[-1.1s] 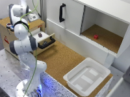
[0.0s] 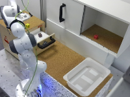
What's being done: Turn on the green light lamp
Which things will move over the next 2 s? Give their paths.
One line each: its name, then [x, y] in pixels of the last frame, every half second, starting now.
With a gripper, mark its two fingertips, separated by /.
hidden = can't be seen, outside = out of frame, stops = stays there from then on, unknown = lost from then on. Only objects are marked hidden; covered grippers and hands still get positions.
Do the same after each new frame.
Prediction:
gripper: [18, 24]/[15, 26] [17, 26]/[17, 26] [17, 26]/[17, 26] [18, 24]/[18, 24] [25, 21]/[21, 22]

